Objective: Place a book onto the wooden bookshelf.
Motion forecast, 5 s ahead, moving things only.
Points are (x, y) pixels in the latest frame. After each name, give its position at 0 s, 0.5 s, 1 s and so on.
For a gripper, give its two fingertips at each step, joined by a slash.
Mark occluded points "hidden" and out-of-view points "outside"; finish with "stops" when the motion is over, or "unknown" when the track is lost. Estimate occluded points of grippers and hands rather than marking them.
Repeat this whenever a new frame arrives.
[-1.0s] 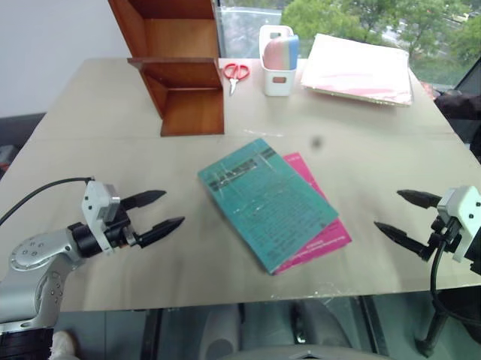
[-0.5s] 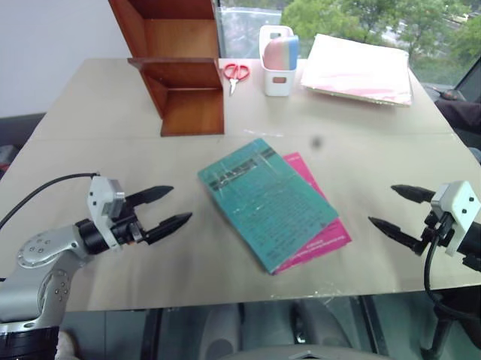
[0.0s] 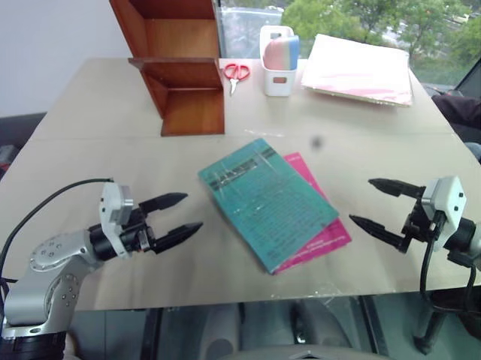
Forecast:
teal book: (267, 199) (267, 199) (267, 199) (267, 199) (267, 199) (263, 198) (257, 151) (257, 58) (253, 22) (234, 16) (200, 41)
left gripper: (188, 195)/(203, 223) (189, 197)/(203, 227) (196, 212)/(209, 241) (219, 224)/(226, 229) (233, 220)/(240, 207) (237, 214)/(241, 197) (231, 167)/(236, 161) (240, 68)/(246, 70) (251, 16)/(257, 21) (239, 10)/(245, 23) (218, 23)/(223, 47)
right gripper: (368, 181)/(349, 215) (368, 182)/(349, 217) (337, 191)/(329, 242) (335, 197)/(329, 250) (336, 198)/(330, 251) (339, 197)/(332, 250) (339, 188)/(330, 241) (342, 156)/(325, 202) (356, 113)/(328, 150) (369, 85)/(335, 121) (382, 75)/(349, 112)

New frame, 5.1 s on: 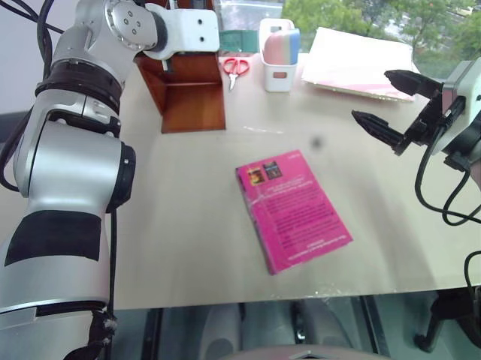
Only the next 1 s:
left gripper: (213, 27)/(218, 52) (200, 7)/(208, 67) (215, 16)/(240, 70)
right gripper: (384, 74)/(352, 112) (391, 62)/(356, 105) (381, 120)/(356, 157)

